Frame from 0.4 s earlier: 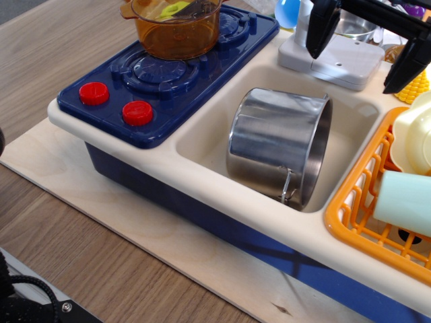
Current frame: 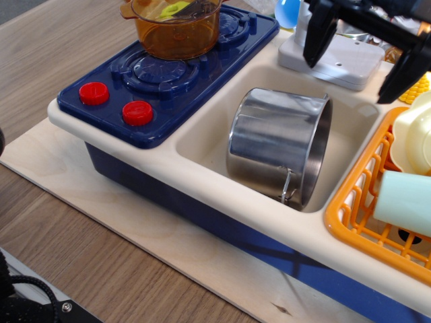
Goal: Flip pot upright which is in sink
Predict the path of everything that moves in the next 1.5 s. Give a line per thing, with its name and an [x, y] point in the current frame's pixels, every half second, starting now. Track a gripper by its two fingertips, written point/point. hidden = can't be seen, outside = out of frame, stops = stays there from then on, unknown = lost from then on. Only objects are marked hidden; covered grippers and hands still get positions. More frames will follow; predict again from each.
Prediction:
black robot gripper: [310, 67]/[379, 102] [307, 74]/[355, 130] [279, 94]/[319, 147] [269, 97]/[296, 140]

